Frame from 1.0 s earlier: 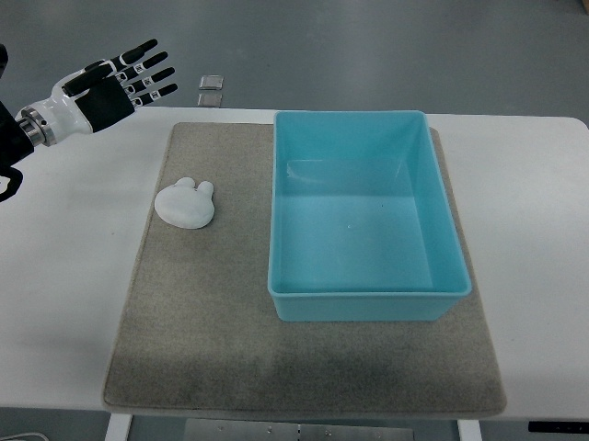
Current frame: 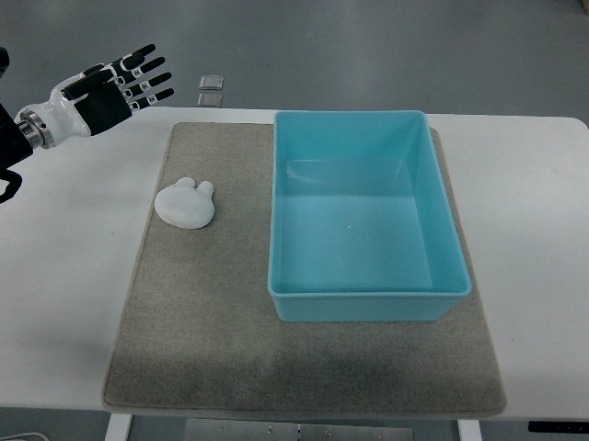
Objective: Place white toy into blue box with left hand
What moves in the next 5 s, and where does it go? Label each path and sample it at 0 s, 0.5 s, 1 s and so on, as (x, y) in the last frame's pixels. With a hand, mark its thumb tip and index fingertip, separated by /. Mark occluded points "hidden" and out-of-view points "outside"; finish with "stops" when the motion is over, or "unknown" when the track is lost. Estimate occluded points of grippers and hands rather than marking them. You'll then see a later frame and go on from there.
white bunny-shaped plush toy: (185, 204) (185, 204) (185, 204) (185, 204) (185, 204) (185, 204) (185, 195) (182, 151) (206, 96) (297, 115) (333, 170)
black and white five-fingered robot hand: (143, 58)/(154, 47) (139, 80)/(141, 38) (145, 115)/(148, 51) (155, 162)/(170, 88) (176, 202)/(206, 131) (175, 226)/(213, 162) (190, 219)/(217, 176) (193, 166)/(201, 138) (218, 114)/(227, 83) (305, 135)/(321, 104) (337, 190)/(360, 166)

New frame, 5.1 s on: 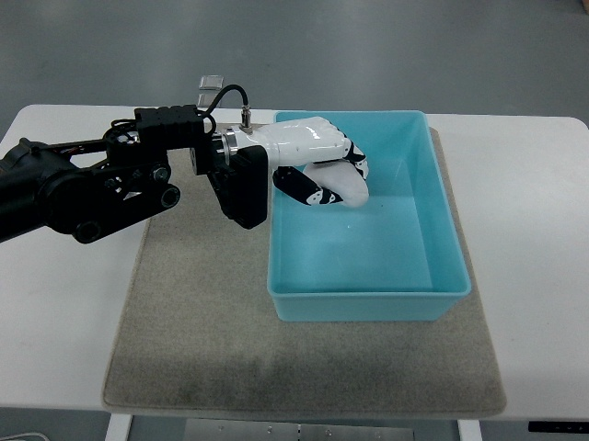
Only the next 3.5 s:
white bunny-shaped plush toy: (338, 180) (338, 223) (334, 213) (331, 207) stops
black and white five-fingered robot hand: (341, 199)/(364, 176) (333, 225)/(399, 160) (334, 158)/(371, 68) (298, 86)/(313, 4) (216, 40)/(220, 9) (179, 44)/(178, 20) (157, 37)/(156, 17) (162, 43)/(161, 23)

